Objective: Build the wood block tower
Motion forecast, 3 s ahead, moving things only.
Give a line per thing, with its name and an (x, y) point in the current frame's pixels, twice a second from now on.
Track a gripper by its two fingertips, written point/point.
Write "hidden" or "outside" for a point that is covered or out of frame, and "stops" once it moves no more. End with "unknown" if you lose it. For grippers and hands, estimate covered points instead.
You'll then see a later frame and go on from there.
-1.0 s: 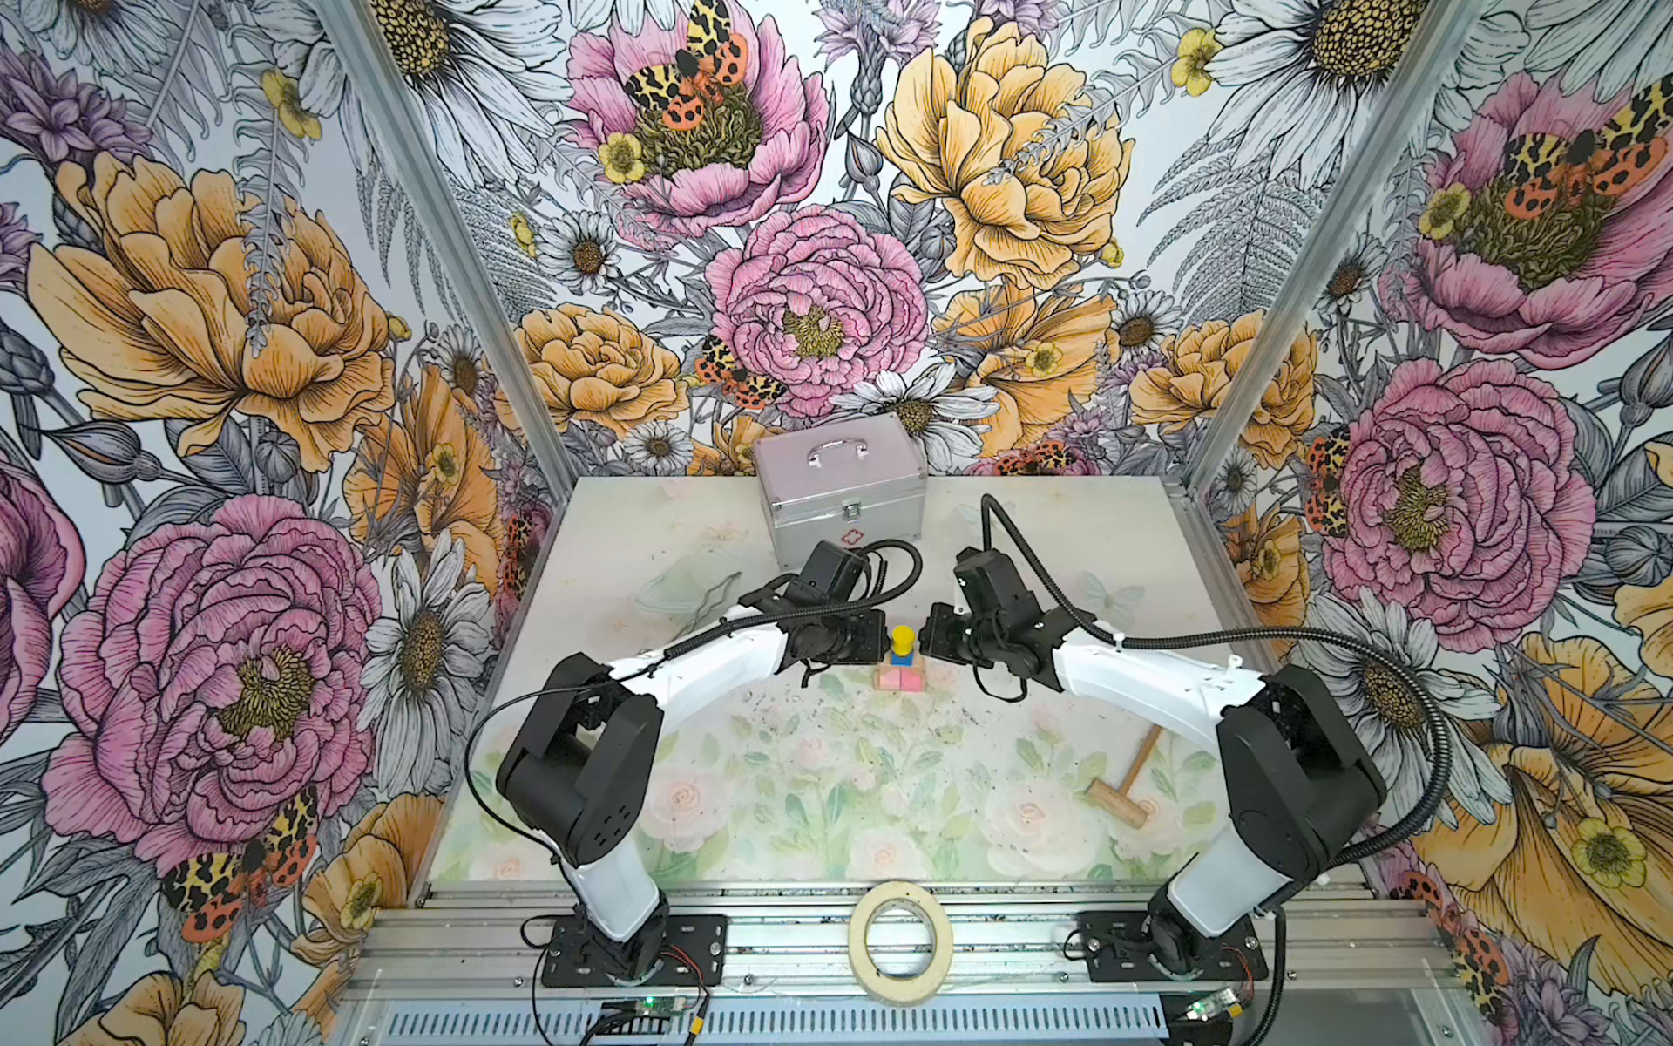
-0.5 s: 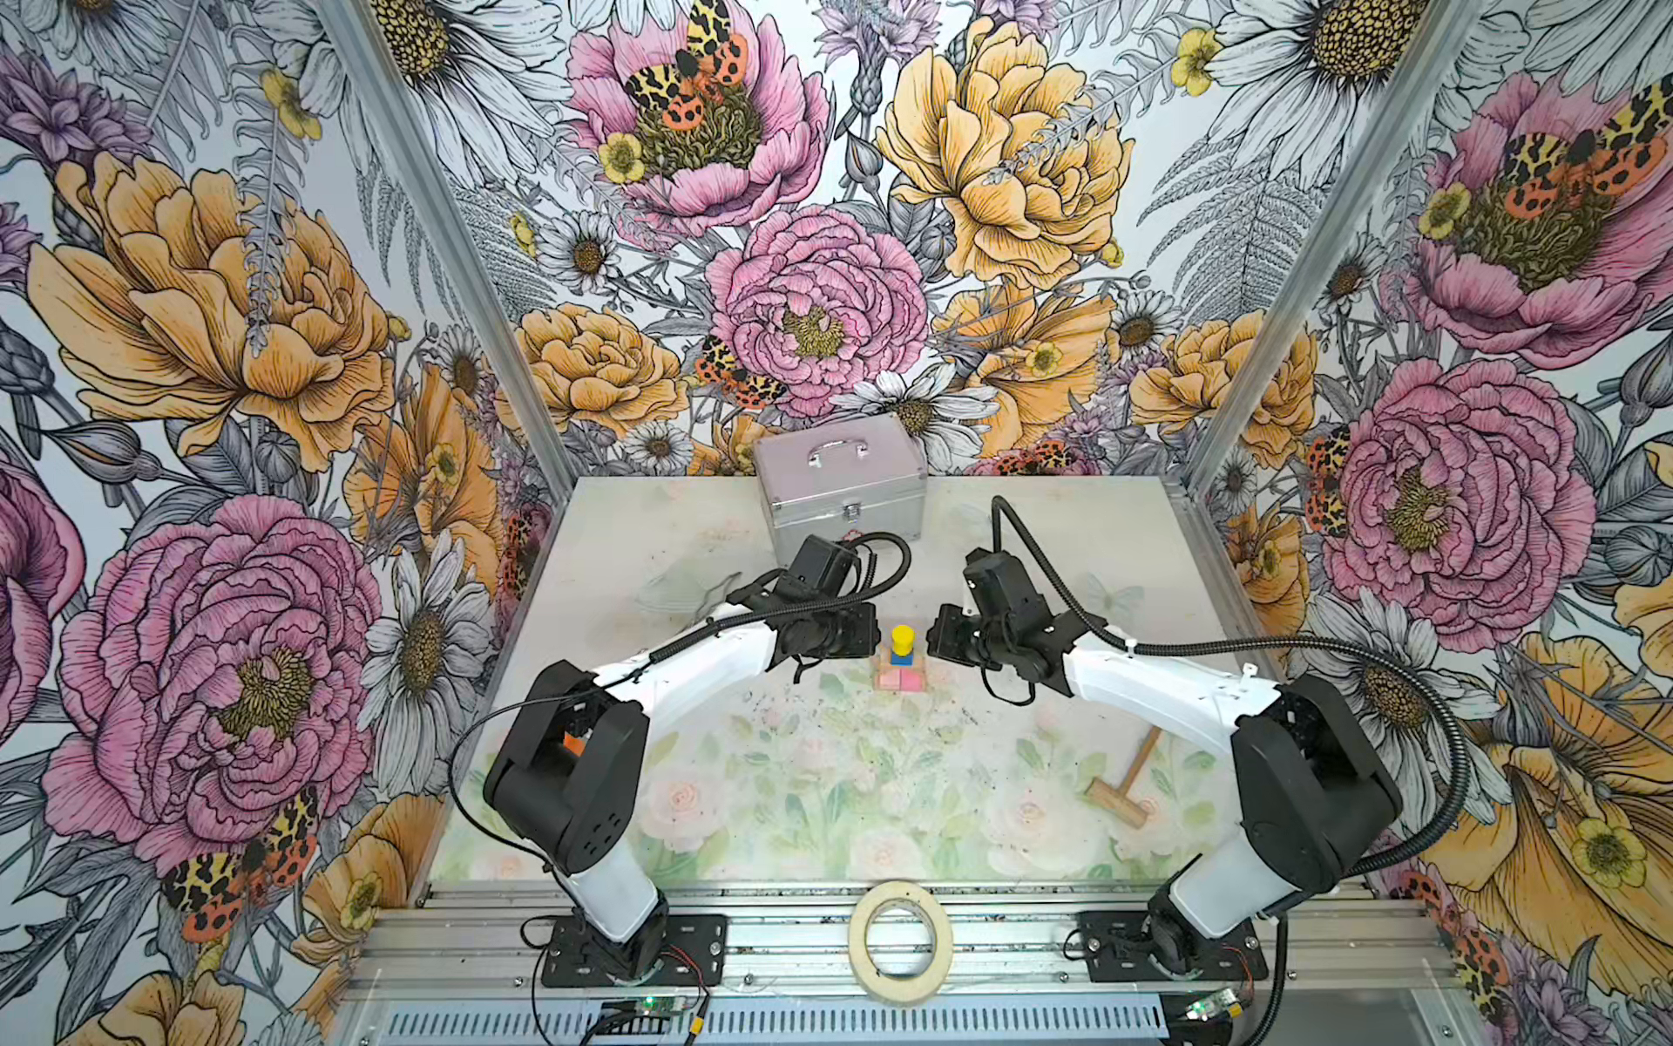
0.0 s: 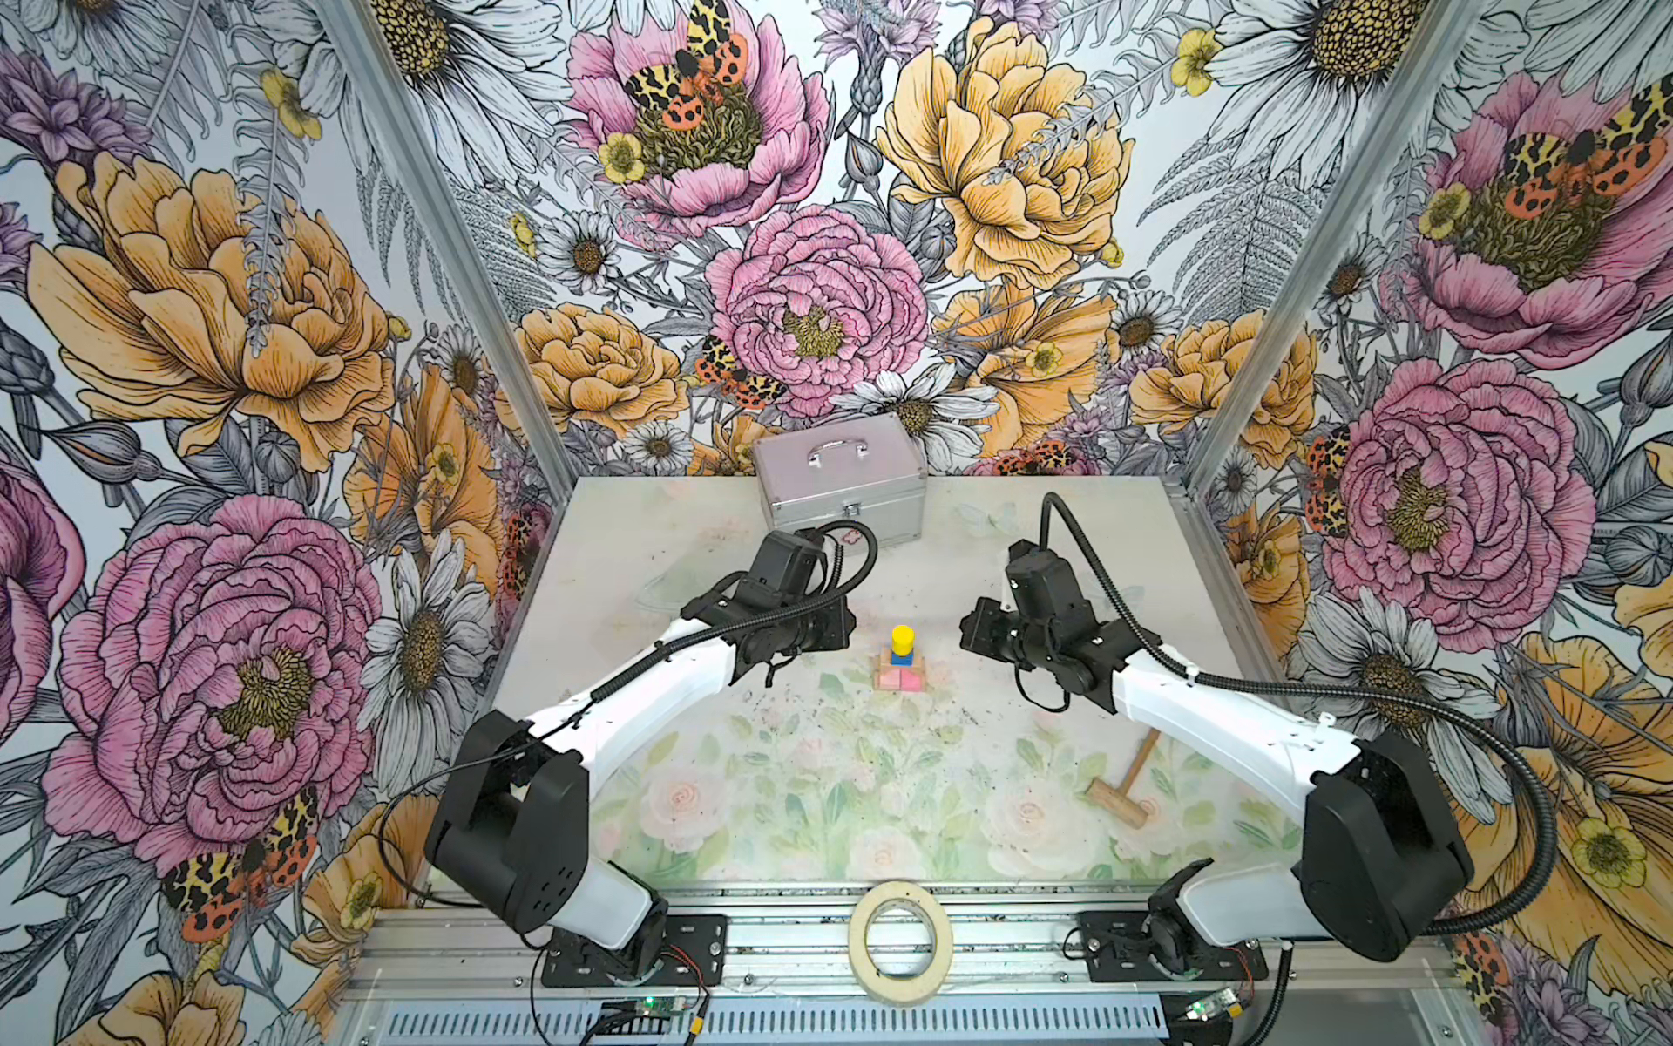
left gripper: (850, 635)/(852, 617) (766, 645)/(781, 619) (628, 666)/(704, 634) (561, 683)/(662, 645) (586, 654)/(680, 633) (601, 635)/(685, 622) (612, 609)/(690, 599)
right gripper: (962, 638)/(970, 617) (1018, 646)/(1026, 621) (1076, 647)/(1097, 622) (1113, 630)/(1217, 648) (1106, 622)/(1205, 633) (1085, 609)/(1171, 617) (1087, 617)/(1168, 622)

